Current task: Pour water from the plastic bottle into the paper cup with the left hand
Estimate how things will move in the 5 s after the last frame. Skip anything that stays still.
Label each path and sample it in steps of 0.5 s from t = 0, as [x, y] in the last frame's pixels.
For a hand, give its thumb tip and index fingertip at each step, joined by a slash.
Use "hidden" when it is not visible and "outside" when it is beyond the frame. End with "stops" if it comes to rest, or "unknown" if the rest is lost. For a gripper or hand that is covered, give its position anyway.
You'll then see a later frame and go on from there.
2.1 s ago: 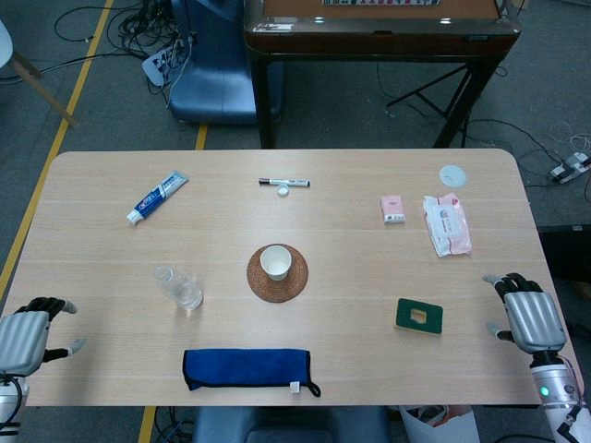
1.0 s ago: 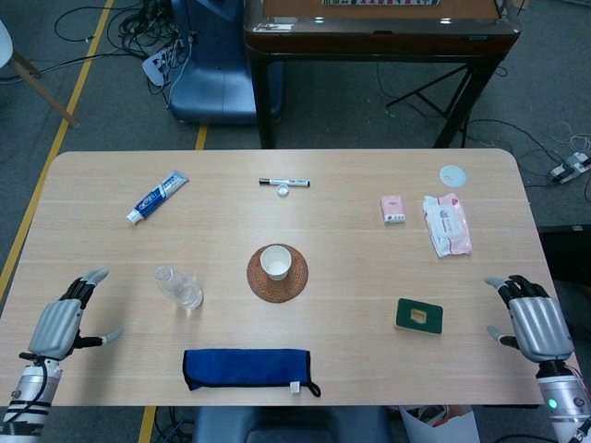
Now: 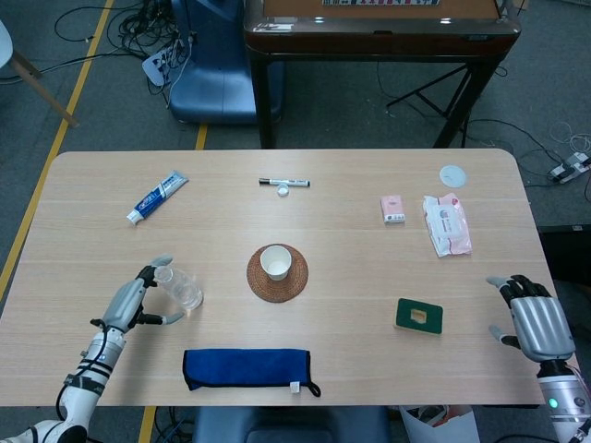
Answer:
clear plastic bottle: [180, 288] [187, 288] [192, 289] [194, 289] [194, 289] [195, 291] [196, 291] [197, 286] [200, 277] [204, 271] [205, 267]
left robot hand: [183, 315]/[172, 258] [196, 310]/[183, 254] [205, 306]/[190, 253] [207, 303]/[192, 255] [209, 302]/[202, 273] [212, 302]/[206, 280] [214, 302]/[207, 279] [216, 297]/[208, 275] [219, 290]/[209, 266] [220, 283]/[210, 257] [217, 279]/[209, 254]

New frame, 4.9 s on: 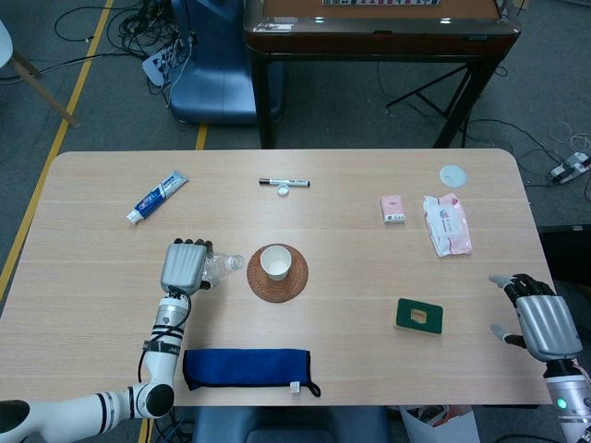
clear plastic bottle: [205, 268] [203, 264] [205, 263] [207, 262] [208, 260] [211, 257] [210, 255] [210, 254] stops
left robot hand: [219, 280]/[210, 255] [211, 276]/[205, 253] [209, 274]/[208, 252] [207, 273]/[209, 251] [207, 271]/[210, 250] [208, 269]/[214, 248] [207, 267]/[215, 247] [207, 266]/[216, 246] stops
right robot hand: [491, 325]/[489, 278] [497, 324]/[497, 276] [499, 325]/[499, 276] [499, 324]/[499, 275] [500, 323]/[501, 274] [501, 322]/[502, 274] [503, 321]/[504, 274] stops

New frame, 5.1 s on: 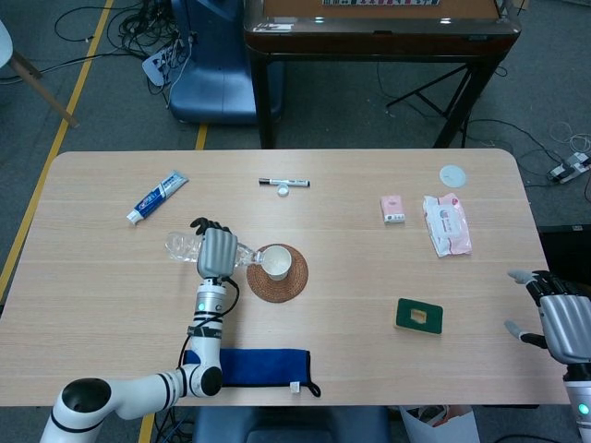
clear plastic bottle: [213, 251] [213, 251] [213, 252] [216, 256] [215, 253] [202, 255] [185, 259] [171, 265] [166, 268] [165, 269] [169, 265]
left robot hand: [209, 263]/[220, 245] [210, 263]/[220, 244] [211, 264]/[219, 244] [216, 267]/[221, 247] [222, 266]/[217, 243] [215, 265]/[202, 241] [204, 264]/[185, 240] [193, 263]/[170, 243] [186, 266]/[161, 247] [185, 269]/[157, 245] [186, 274]/[152, 232]

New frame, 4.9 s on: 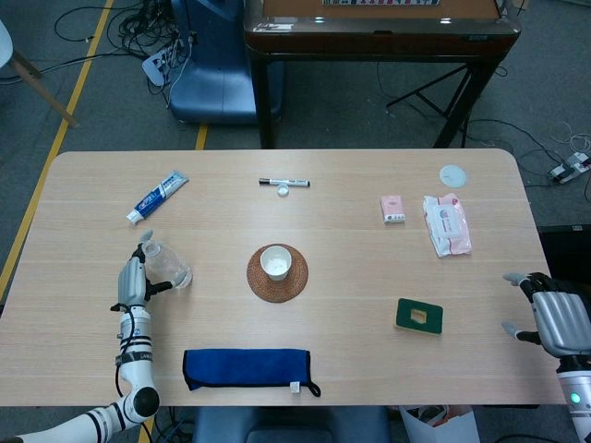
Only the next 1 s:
left robot hand: [187, 272]/[151, 231] [186, 279]/[155, 236] [153, 299]/[127, 249]

